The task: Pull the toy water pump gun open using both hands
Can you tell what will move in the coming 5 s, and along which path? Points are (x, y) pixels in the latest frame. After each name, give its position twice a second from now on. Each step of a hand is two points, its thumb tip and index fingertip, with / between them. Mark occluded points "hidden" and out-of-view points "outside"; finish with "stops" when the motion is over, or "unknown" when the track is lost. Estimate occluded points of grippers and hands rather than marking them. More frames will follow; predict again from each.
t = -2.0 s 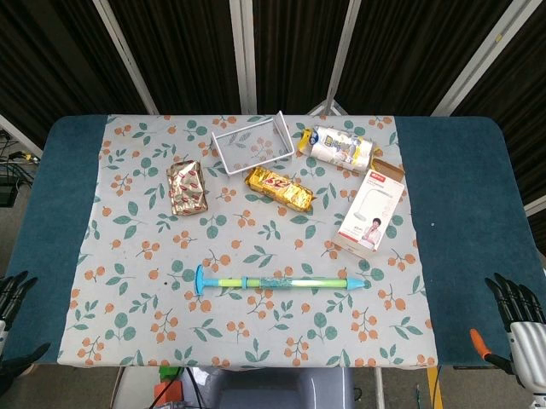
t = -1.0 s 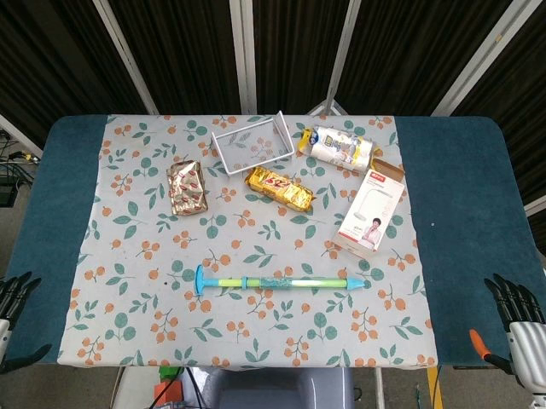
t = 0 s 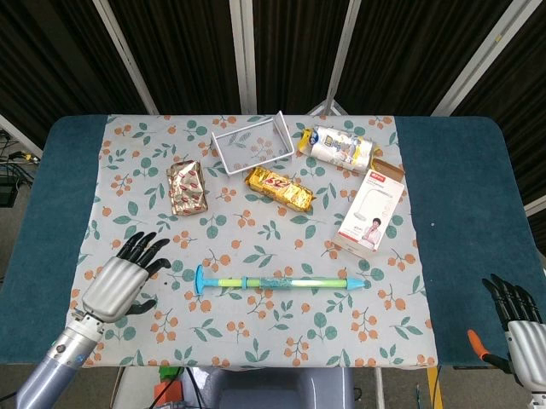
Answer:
blue and green toy water pump gun: (276, 282) (276, 282) (276, 282) (276, 282) (276, 287) (266, 288) (268, 287) (272, 287) (274, 288) (277, 289) (278, 290)
left robot hand: (155, 302)/(170, 265) (190, 295)/(201, 268) (207, 290)/(216, 266) (214, 290)/(222, 268) (213, 291)/(218, 276) (203, 287)/(207, 273) (205, 285)/(208, 272) (209, 286)/(212, 273) (212, 287)/(214, 274) stops
right robot hand: (469, 331)/(482, 279) (465, 331)/(476, 279) (464, 331)/(475, 279) (464, 331)/(475, 279) (464, 331)/(475, 279) (452, 331)/(462, 279) (399, 317)/(399, 265) (357, 316)/(352, 268) (340, 308)/(334, 270) (340, 305)/(336, 275) (342, 305)/(338, 281)

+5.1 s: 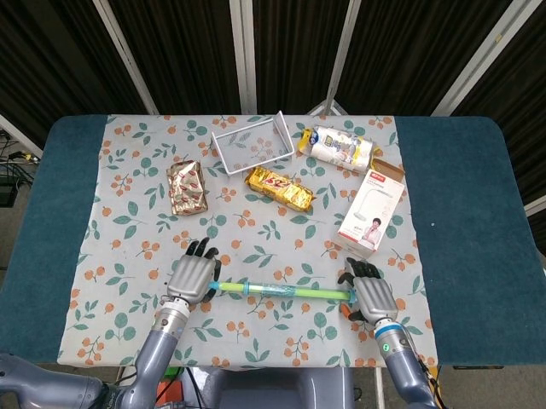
blue and green toy water pump gun: (278, 291) (278, 292) (278, 292) (277, 291) (276, 289) (274, 285) (271, 281) (268, 278) (267, 276) (268, 273) (269, 273)
left robot hand: (215, 290)/(218, 277) (215, 290)/(217, 278) (214, 292)/(215, 281) (208, 292)/(208, 282) (196, 291)/(196, 281) (180, 289)/(180, 278) (166, 286)/(165, 276) (154, 284)/(153, 274) (145, 282)/(144, 272) (142, 292)/(147, 247) (127, 292)/(131, 235)
right robot hand: (342, 305)/(339, 282) (342, 305)/(341, 287) (344, 303)/(343, 290) (350, 299)/(349, 286) (360, 296)/(359, 283) (369, 292)/(369, 279) (378, 288)/(378, 275) (386, 283)/(387, 270) (390, 281)/(391, 269) (393, 284)/(396, 245) (397, 286)/(400, 240)

